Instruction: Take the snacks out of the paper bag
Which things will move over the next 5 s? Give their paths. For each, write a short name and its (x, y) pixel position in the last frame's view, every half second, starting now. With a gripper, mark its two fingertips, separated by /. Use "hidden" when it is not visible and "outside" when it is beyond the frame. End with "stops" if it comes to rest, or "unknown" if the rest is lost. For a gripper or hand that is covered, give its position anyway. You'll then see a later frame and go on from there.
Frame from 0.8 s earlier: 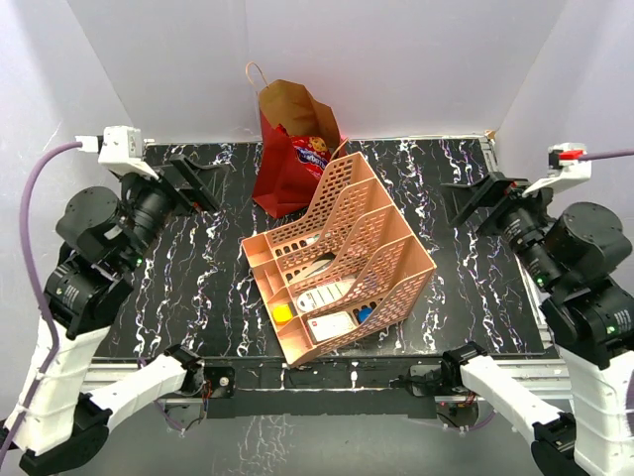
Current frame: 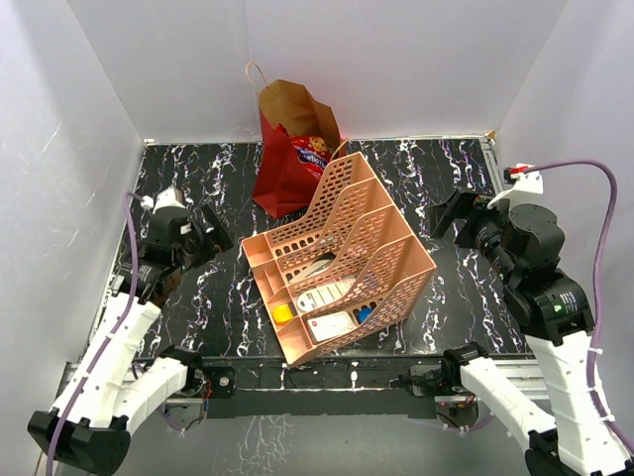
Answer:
peach plastic desk organizer: (337, 260) (355, 251) (373, 243) (392, 235) (410, 226) (428, 218) (439, 213) stops
robot's left gripper: (201, 251)/(232, 234) (239, 310)/(260, 286) (273, 309)/(289, 287) (320, 291)/(342, 276) (375, 272)/(399, 264) (324, 268)/(353, 268) (250, 226)/(282, 216) (242, 167)/(270, 152) (246, 177)/(272, 163) (235, 206)/(262, 196) (231, 210)/(260, 201)
robot's right gripper: (427, 206)/(468, 212) (426, 205)/(466, 211) (422, 203)/(461, 209) (424, 204)/(463, 210) (433, 207)/(474, 213) (432, 213)/(473, 217) (416, 235)/(452, 240) (390, 240)/(419, 248) (349, 195)/(369, 205) (325, 150)/(339, 158) (310, 148)/(320, 155)

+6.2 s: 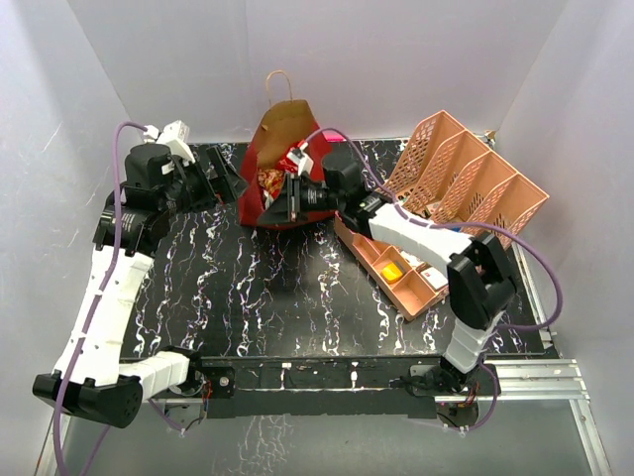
red paper bag: (284, 171) (268, 228) (276, 239) (279, 241) (278, 241) (248, 235) (203, 241) (211, 260) (214, 265) stops
red snack pouch: (281, 177) (280, 234) (284, 240) (288, 244) (288, 244) (246, 236) (201, 240) (210, 257) (215, 262) stops
robot's left gripper: (213, 193)/(245, 184) (206, 190)/(239, 178) (182, 195)/(218, 180) (206, 183)/(234, 173) (223, 167)/(225, 166) (184, 160)/(184, 160) (174, 162)/(174, 162) (197, 205)/(197, 205) (199, 228)/(199, 228) (203, 237)/(203, 237) (200, 233)/(200, 233)
robot's right gripper: (256, 222)/(258, 222) (297, 269)/(298, 269) (332, 265)/(333, 265) (338, 264)/(339, 264) (334, 265)/(337, 264) (293, 257)/(296, 256) (236, 286)/(239, 286) (254, 304)/(257, 304) (268, 305)/(281, 302) (288, 293)/(313, 280) (232, 283)/(254, 263)

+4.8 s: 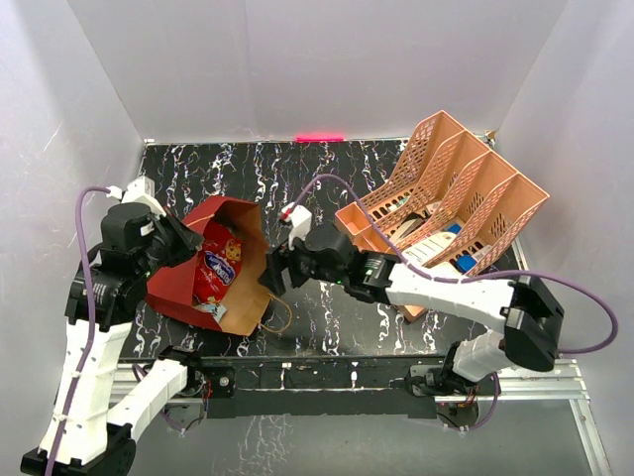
red paper bag: (213, 266) (207, 270) (207, 275) (206, 274) (209, 280) (210, 282) stops
red snack pouch: (217, 263) (210, 269) (211, 278) (209, 279) (218, 290) (223, 296) (229, 301) (228, 298) (227, 293) (227, 291) (221, 291)
small silver-blue snack packet: (211, 310) (210, 313) (209, 318) (211, 318) (200, 318) (200, 322) (203, 328) stops
robot's left gripper: (201, 237)/(201, 236) (196, 232)/(196, 232) (197, 233)/(197, 233) (188, 233)/(188, 233) (183, 236)/(183, 236) (187, 235)/(187, 235) (191, 235)/(191, 235) (196, 236)/(196, 236) (197, 236)/(197, 236) (198, 238)/(198, 238) (190, 238)/(190, 238)
robot's right gripper: (258, 280)/(279, 263) (209, 268)/(234, 250) (195, 265)/(222, 237) (208, 254)/(215, 247) (215, 263)/(217, 260) (216, 272)/(218, 270) (214, 287)/(236, 262) (230, 334)/(252, 305) (239, 343)/(265, 317) (243, 322)/(260, 308) (237, 318)/(242, 313)

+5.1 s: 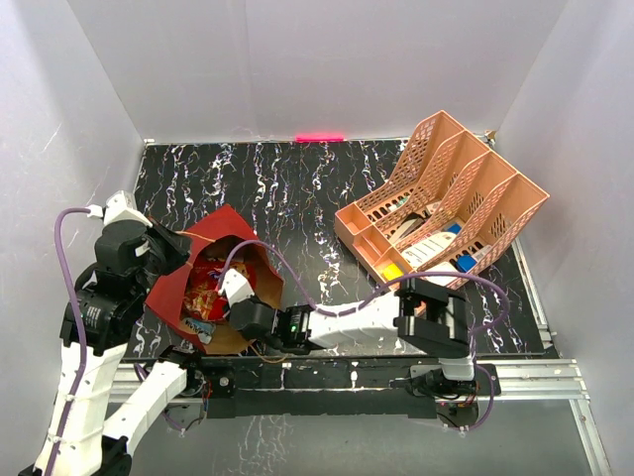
red snack pouch: (219, 291) (215, 295) (223, 288) (239, 290) (270, 292) (314, 232) (315, 185) (317, 161) (297, 186) stops
small silver-blue snack packet: (200, 329) (208, 338) (213, 326) (211, 313) (215, 306) stops
robot's left gripper: (188, 238)/(188, 238) (183, 238)/(183, 238) (183, 238)/(183, 238) (180, 237)/(180, 237) (176, 237)/(176, 237) (174, 235)/(174, 235) (171, 231)/(171, 231) (175, 232)/(175, 232) (176, 235)/(176, 235) (176, 237)/(176, 237) (188, 254)/(188, 254)
robot's right gripper: (234, 318)/(239, 313) (239, 320)/(244, 315) (239, 307)/(244, 305) (238, 292)/(241, 292) (263, 290)/(265, 287) (299, 221)/(303, 217) (295, 170)/(301, 167) (299, 170)/(303, 168) (283, 225)/(306, 218) (282, 328)/(302, 310) (243, 345)/(248, 310)

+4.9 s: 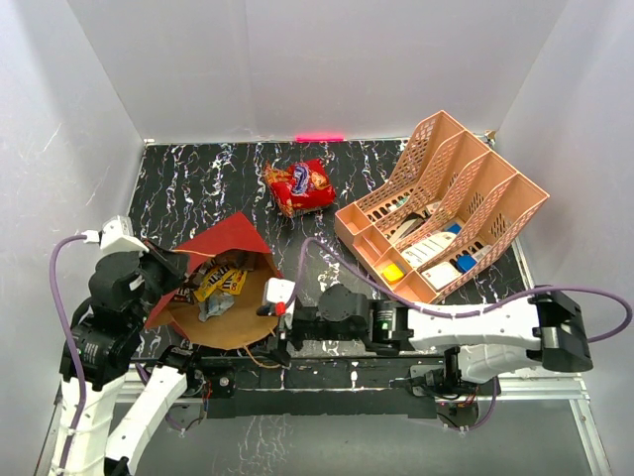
small silver-blue snack packet: (215, 305) (215, 307) hidden hidden hidden (305, 269) hidden hidden (314, 242) stops
robot's left gripper: (185, 254)/(185, 253) (198, 252)/(198, 252) (203, 250)/(203, 250) (202, 249)/(202, 249) (198, 248)/(198, 248) stops
robot's right gripper: (250, 349)/(256, 313) (236, 334)/(231, 309) (222, 321)/(216, 298) (219, 302)/(219, 298) (240, 304)/(240, 300) (284, 301)/(285, 297) (332, 281)/(334, 279) (316, 243)/(318, 241) (311, 262)/(323, 248) (310, 338)/(314, 315) (247, 317)/(250, 293)

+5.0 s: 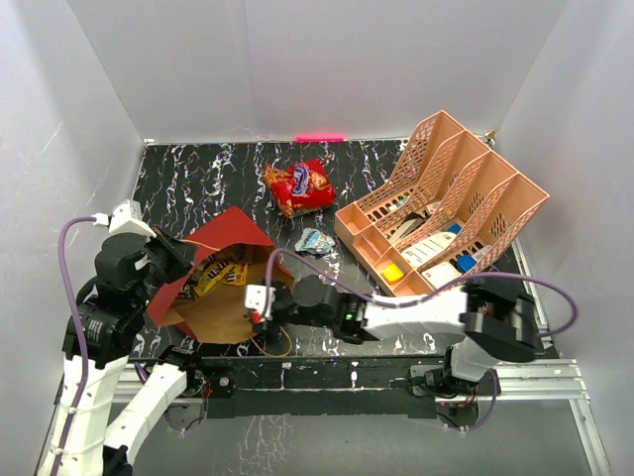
small silver-blue snack packet: (239, 254) (239, 254) hidden hidden hidden hidden hidden hidden (328, 275) stops
robot's right gripper: (244, 315)/(247, 292) (216, 289)/(224, 267) (210, 259)/(224, 236) (220, 245)/(223, 241) (222, 273)/(223, 270) (245, 287)/(246, 284) (321, 287)/(324, 284) (330, 284)/(332, 282) (309, 266)/(311, 264) (311, 278)/(327, 263) (306, 332)/(314, 309)

